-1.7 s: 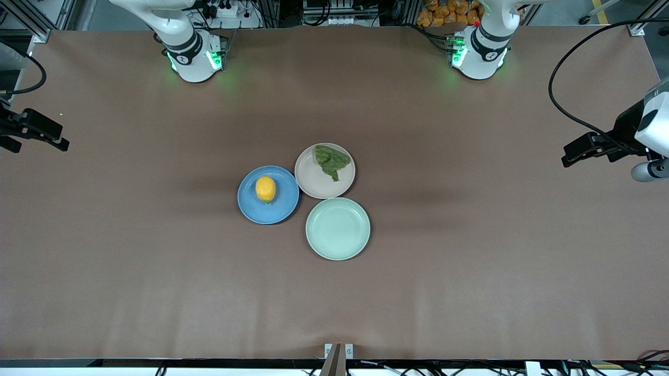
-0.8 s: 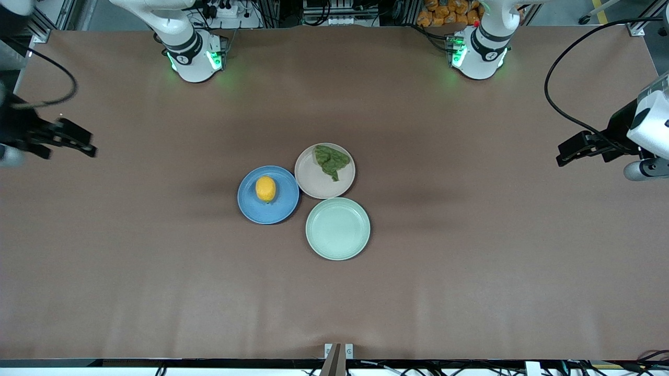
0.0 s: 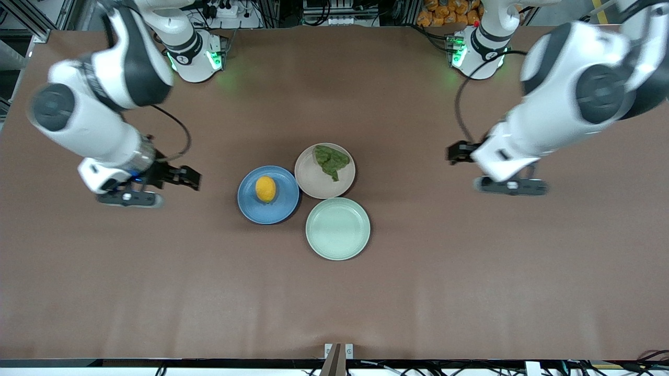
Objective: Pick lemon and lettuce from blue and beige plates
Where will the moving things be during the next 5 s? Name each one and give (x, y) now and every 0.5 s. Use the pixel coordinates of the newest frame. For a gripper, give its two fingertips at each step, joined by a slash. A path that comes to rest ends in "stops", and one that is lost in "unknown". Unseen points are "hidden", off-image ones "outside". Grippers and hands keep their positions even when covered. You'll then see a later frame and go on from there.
yellow lemon: (266, 189) (266, 189) (266, 189) (266, 189) (265, 190) (232, 204) (177, 212) (143, 217) (152, 222) (159, 222) (160, 221)
green lettuce leaf: (331, 161) (331, 161) (331, 161) (331, 161) hidden hidden hidden hidden hidden (395, 175) (473, 196)
robot's left gripper: (453, 162)/(490, 165) (375, 154)/(409, 154) (345, 160)/(375, 156) (329, 161)/(356, 155) (320, 163)/(346, 157) (316, 163)/(342, 157) (318, 163)/(342, 157) (325, 162)/(334, 160) (331, 165)/(332, 165) (382, 180)/(383, 179) (474, 198)/(475, 197)
robot's right gripper: (163, 185)/(196, 186) (218, 185)/(248, 188) (250, 184)/(278, 185) (251, 187)/(278, 186) (254, 190)/(273, 188) (225, 206)/(245, 206) (164, 208)/(186, 208) (130, 213)/(151, 212) (146, 222)/(165, 220) (142, 223)/(167, 221) (118, 218)/(148, 217)

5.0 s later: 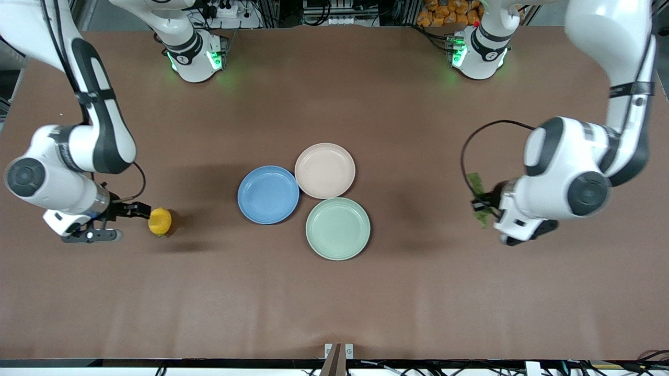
green lettuce leaf: (480, 198) (487, 206) (486, 210) (495, 200) stops
robot's left gripper: (479, 199)/(480, 198) (493, 206)/(494, 206) (487, 208)/(489, 208) (479, 215)/(500, 206) (495, 217)/(524, 208) (523, 214)/(555, 205) (558, 188)/(597, 181) (576, 182)/(616, 174) stops
robot's right gripper: (116, 218)/(147, 216) (96, 207)/(130, 206) (77, 187)/(113, 186) (43, 157)/(83, 156) (7, 148)/(50, 148) (0, 147)/(45, 146) (10, 151)/(54, 149) (30, 153)/(71, 151) (44, 134)/(84, 131) (46, 128)/(86, 125) (46, 128)/(86, 124)

